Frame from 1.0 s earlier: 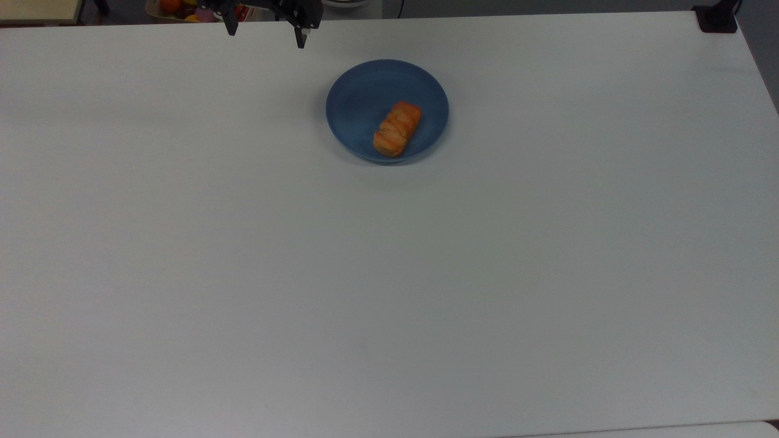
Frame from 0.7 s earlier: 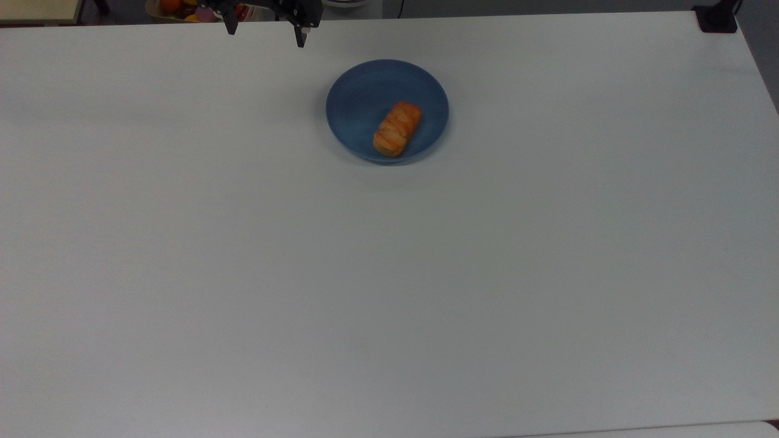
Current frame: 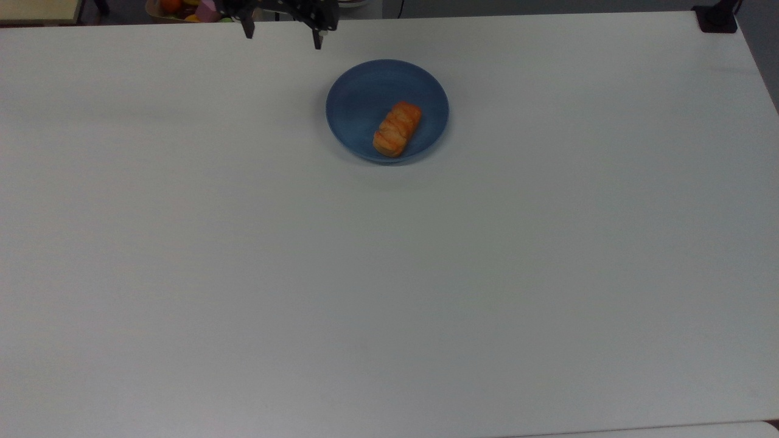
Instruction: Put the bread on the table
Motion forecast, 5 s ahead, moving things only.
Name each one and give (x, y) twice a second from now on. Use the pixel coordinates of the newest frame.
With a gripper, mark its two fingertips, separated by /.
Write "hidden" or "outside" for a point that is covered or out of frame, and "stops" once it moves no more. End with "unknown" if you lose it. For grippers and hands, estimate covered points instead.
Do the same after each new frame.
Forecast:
golden-brown bread roll: (398, 129) (398, 129) (398, 129) (399, 129) (401, 127) (389, 119) (355, 101) (332, 116) (346, 170) (373, 220) (384, 238)
black two-finger gripper: (250, 38)/(318, 49) (307, 58)/(370, 63) (358, 97)/(414, 105) (373, 127)/(421, 138) (384, 129)/(414, 137) (374, 121)/(403, 128) (340, 100)/(369, 107) (317, 114)/(347, 120) (332, 170)/(362, 178) (358, 223)/(388, 230) (366, 242)/(401, 250)

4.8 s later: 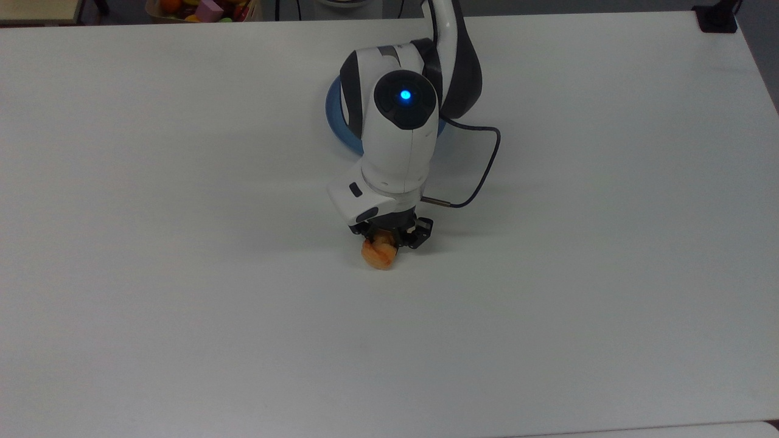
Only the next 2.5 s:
black two-finger gripper: (369, 241)/(398, 248) (361, 244)/(406, 254) (353, 242)/(412, 256) (331, 184)/(394, 202) (313, 123)/(377, 145) (306, 83)/(369, 102)

